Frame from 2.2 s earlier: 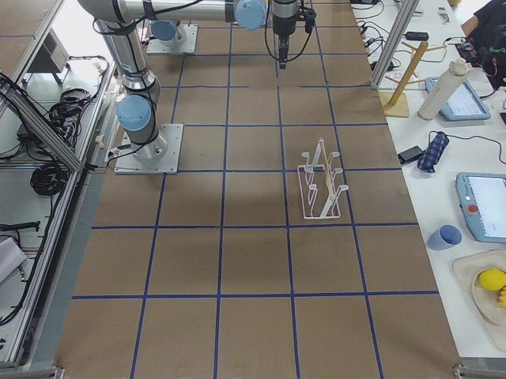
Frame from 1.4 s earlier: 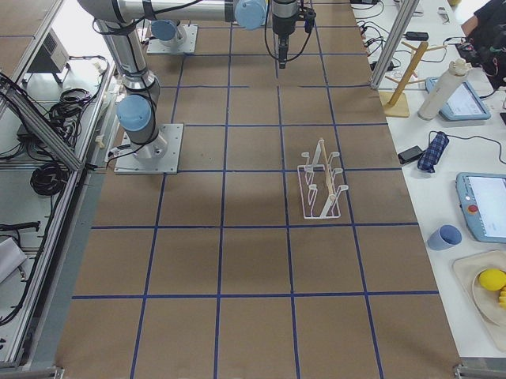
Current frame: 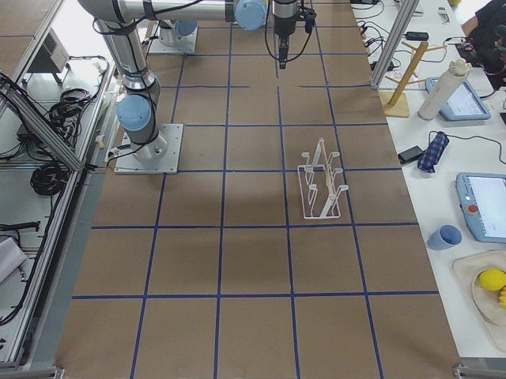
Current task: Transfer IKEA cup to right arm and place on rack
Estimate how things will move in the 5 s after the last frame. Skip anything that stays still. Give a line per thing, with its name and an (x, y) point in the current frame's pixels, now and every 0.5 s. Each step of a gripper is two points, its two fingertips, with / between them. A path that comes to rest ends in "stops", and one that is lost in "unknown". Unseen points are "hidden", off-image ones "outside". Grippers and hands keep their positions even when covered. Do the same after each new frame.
robot's left gripper: outside outside/(240, 2) (248, 0)/(238, 5) (247, 3)/(238, 8) (246, 5)/(238, 9) (245, 7)/(238, 10) (243, 8)/(239, 10) (241, 7)/(241, 7) outside outside outside

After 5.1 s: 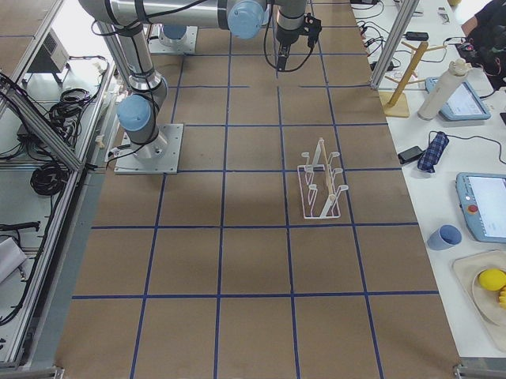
robot's left gripper: outside outside outside outside (259, 2)/(260, 1) (261, 2)/(261, 2) (260, 2)/(261, 2) (261, 2)/(261, 2) (260, 5)/(261, 0) (262, 10)/outside (267, 7)/outside
robot's right gripper: (285, 50)/(280, 71) (282, 45)/(275, 69) (288, 16)/(274, 40) (294, 5)/(272, 20) (293, 2)/(268, 9) (280, 2)/(256, 9) outside/(252, 6) outside/(252, 3) outside/(255, 0) outside/(259, 3) (281, 12)/(265, 20)

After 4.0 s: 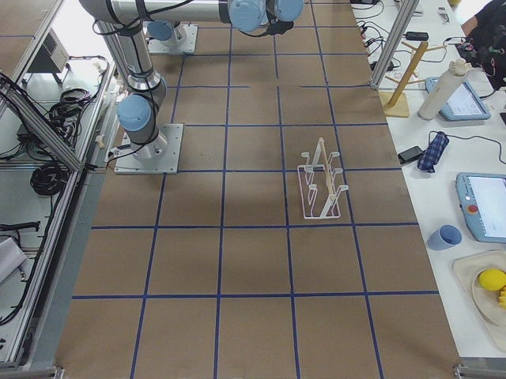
pale pink cup: hidden hidden (262, 25) (265, 43) (271, 79) (281, 109) (290, 125) (298, 136) (306, 147) (308, 154) (307, 159)
robot's left gripper: (260, 5)/outside (262, 10)/outside (267, 7)/outside (263, 8)/outside (259, 0)/(260, 2) outside outside outside outside outside outside
robot's right gripper: outside/(255, 0) outside/(259, 3) (281, 14)/(265, 22) (280, 42)/(267, 54) (279, 71)/(272, 85) (288, 100)/(285, 115) (303, 125)/(304, 139) (316, 137)/(318, 151) (313, 139)/(315, 153) (312, 142)/(314, 157) (313, 139)/(316, 158)

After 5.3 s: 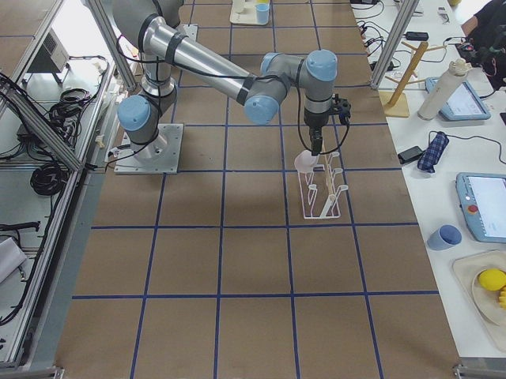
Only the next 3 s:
robot's right gripper: (313, 135)/(315, 154) (301, 119)/(302, 139) (287, 91)/(286, 110) (277, 69)/(275, 85) (273, 56)/(272, 71) stops

